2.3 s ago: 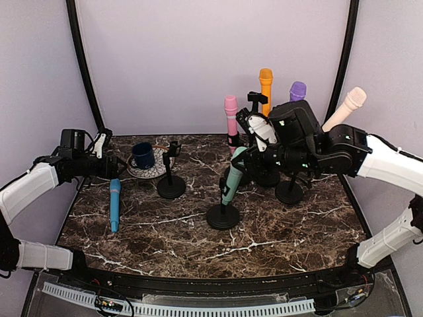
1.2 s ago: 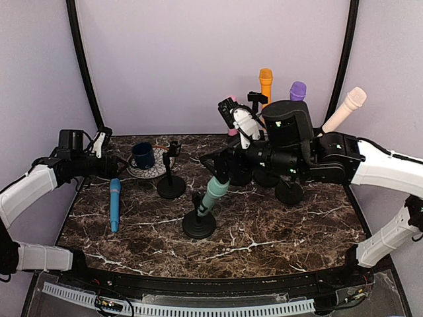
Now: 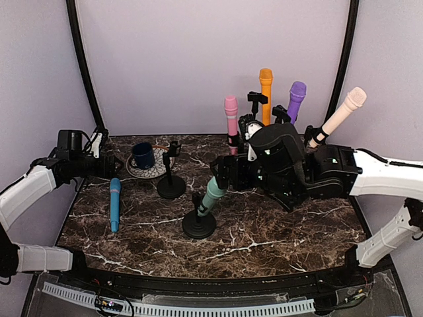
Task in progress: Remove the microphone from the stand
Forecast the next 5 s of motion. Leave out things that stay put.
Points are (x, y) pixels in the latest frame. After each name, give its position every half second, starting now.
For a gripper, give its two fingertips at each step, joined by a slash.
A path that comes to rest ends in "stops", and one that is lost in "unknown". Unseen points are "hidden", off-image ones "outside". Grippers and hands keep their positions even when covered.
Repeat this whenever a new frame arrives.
mint green microphone: (212, 194) (211, 194) (210, 193) (208, 192) (197, 197) (187, 201) (187, 201) (187, 201) (189, 201) (195, 197) (193, 195)
short black microphone stand: (199, 219) (199, 218) (199, 218) (198, 218) (186, 226) (175, 233) (175, 233) (175, 233) (176, 233) (181, 233) (182, 232)
robot's left gripper: (108, 162)/(123, 164) (107, 163)/(122, 165) (107, 164)/(122, 166) (106, 164)/(122, 167) (109, 165)/(124, 167) (125, 168)/(139, 174) (126, 166)/(139, 173) (125, 164)/(138, 171) (126, 164)/(139, 171) (161, 189)/(166, 205) (174, 208)/(178, 223)
robot's right gripper: (211, 165)/(245, 161) (204, 178)/(238, 171) (200, 189)/(226, 181) (204, 183)/(220, 178) (199, 179)/(212, 171) (185, 195)/(194, 183) (187, 178)/(212, 161) (186, 178)/(217, 172) (185, 183)/(204, 179) (190, 178)/(203, 172) (187, 179)/(198, 171)

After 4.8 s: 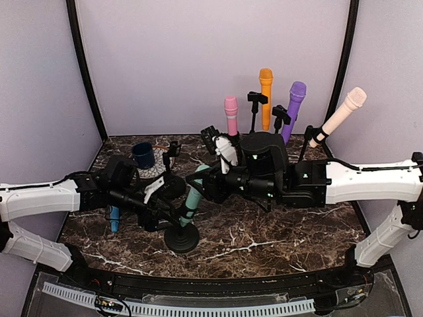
mint green microphone: (193, 195) (193, 195) (195, 194) (200, 194) (204, 192) (204, 191) (204, 190) (206, 189) (207, 189) (208, 187) (208, 186)
short black microphone stand: (182, 232) (182, 232) (183, 233) (184, 234) (186, 233) (187, 232) (187, 230) (188, 229) (189, 228) (192, 227) (193, 226)
robot's left gripper: (174, 208)/(177, 224) (176, 212)/(179, 221) (178, 212)/(179, 218) (181, 210)/(183, 216) (185, 208)/(186, 213) (185, 207)/(187, 213) (185, 207)/(187, 213) (187, 207)/(188, 212) stops
robot's right gripper: (187, 179)/(199, 171) (187, 179)/(198, 171) (188, 177)/(200, 170) (196, 163)/(222, 153) (204, 158)/(232, 157) (202, 171)/(225, 170) (201, 170)/(215, 168) (201, 172)/(212, 168) (204, 170)/(216, 166) (205, 166)/(219, 165) (203, 168)/(214, 164)

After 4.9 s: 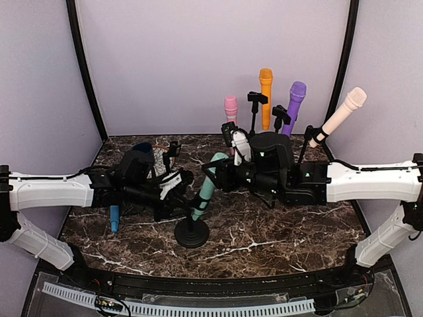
mint green microphone: (208, 186) (210, 186) (211, 185) (213, 184) (216, 182) (217, 181) (217, 181) (218, 181) (220, 179) (222, 170) (223, 167)
robot's right gripper: (203, 168)/(215, 164) (207, 165)/(220, 162) (208, 162)/(222, 160) (210, 165)/(221, 162) (213, 164)/(225, 161) (219, 156)/(231, 156) (215, 161)/(226, 158) (217, 160)/(228, 157) (224, 151)/(236, 151) (220, 148)/(231, 146) (220, 146)/(231, 143)

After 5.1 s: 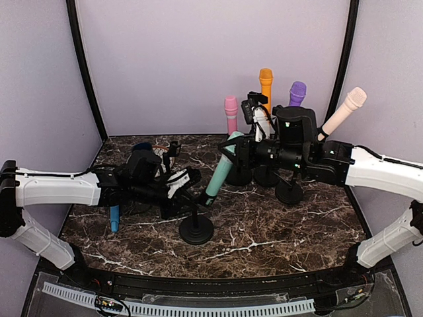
mint green microphone: (223, 166) (227, 161) (237, 154) (256, 141) (268, 136) (260, 142) (247, 150) (230, 161) (213, 168) (209, 168) (209, 169)
short black microphone stand: (197, 222) (197, 222) (190, 218) (168, 206) (148, 192) (142, 185) stops
robot's left gripper: (195, 203)/(197, 209) (195, 203)/(197, 209) (196, 203)/(197, 209) (181, 195)/(184, 201) (142, 172)/(147, 175) (139, 162)/(144, 165) (128, 152)/(145, 159) (154, 145)/(170, 161) (205, 169)/(218, 188) (207, 163)/(220, 178) (210, 162)/(223, 175)
robot's right gripper: (221, 145)/(232, 143) (232, 127)/(244, 129) (242, 119)/(255, 122) (267, 105)/(279, 108) (275, 109)/(287, 113) (273, 111)/(284, 115) (250, 125)/(261, 126) (230, 135)/(241, 135) (205, 149)/(214, 145) (205, 140)/(216, 137) (204, 145)/(216, 144)

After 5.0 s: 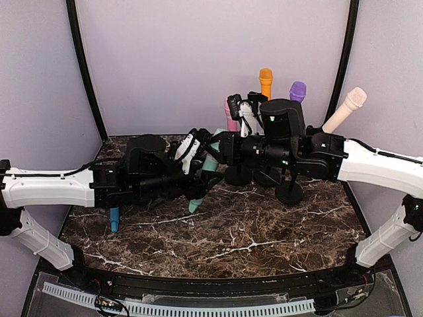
mint green microphone: (209, 169) (210, 168) (202, 172) (176, 185) (150, 198) (123, 211) (124, 209) (125, 209) (127, 212) (122, 214) (116, 215)
blue microphone: (115, 204) (115, 204) (115, 204) (115, 204) (115, 204) (115, 204) (115, 204) (115, 204) (114, 204) (100, 207) (83, 213)
robot's left gripper: (209, 162)/(223, 175) (211, 163)/(220, 172) (203, 167)/(211, 174) (147, 191)/(155, 192) (127, 212)/(135, 209) (122, 213)/(129, 210) (123, 206)/(131, 204) (123, 207)/(132, 205) (121, 205)/(134, 203) (114, 185)/(132, 182) (110, 153)/(131, 153)
robot's right gripper: (204, 144)/(216, 143) (206, 144)/(219, 144) (220, 130)/(246, 132) (237, 126)/(261, 131) (236, 128)/(261, 133) (240, 127)/(265, 132) (241, 131)/(265, 136) (241, 131)/(266, 136) (242, 132)/(267, 137) (244, 131)/(269, 136) (301, 92)/(330, 104)

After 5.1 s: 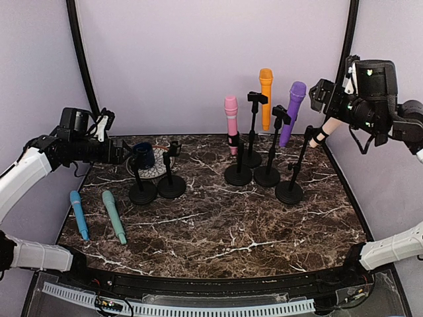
mint green microphone: (114, 216) (110, 218) (106, 220) (103, 221) stops
blue microphone: (79, 215) (64, 221) (62, 223) stops
cream microphone: (339, 116) (339, 116) (339, 116) (337, 116) (335, 118) (312, 123) (284, 125) (259, 123) (238, 122) (243, 122) (243, 122)
tall black microphone stand: (295, 174) (295, 174) (295, 174) (295, 174) (294, 182) (273, 194) (249, 199) (229, 196) (212, 194) stops
robot's left gripper: (111, 150)/(132, 152) (109, 162)/(130, 167) (108, 162)/(130, 168) (108, 162)/(130, 168) (108, 162)/(129, 168) (118, 160)/(134, 168) (147, 165)/(158, 179) (171, 177)/(185, 185) (184, 192)/(196, 192) (198, 193)/(208, 193) (203, 196)/(209, 196)
robot's right gripper: (311, 91)/(340, 103) (326, 107)/(355, 118) (325, 107)/(349, 117) (337, 105)/(351, 112) (338, 105)/(348, 110) (313, 110)/(321, 112) (269, 113)/(277, 113) (232, 110)/(242, 110) (231, 109)/(243, 108) (239, 104)/(257, 105) (241, 104)/(258, 106)

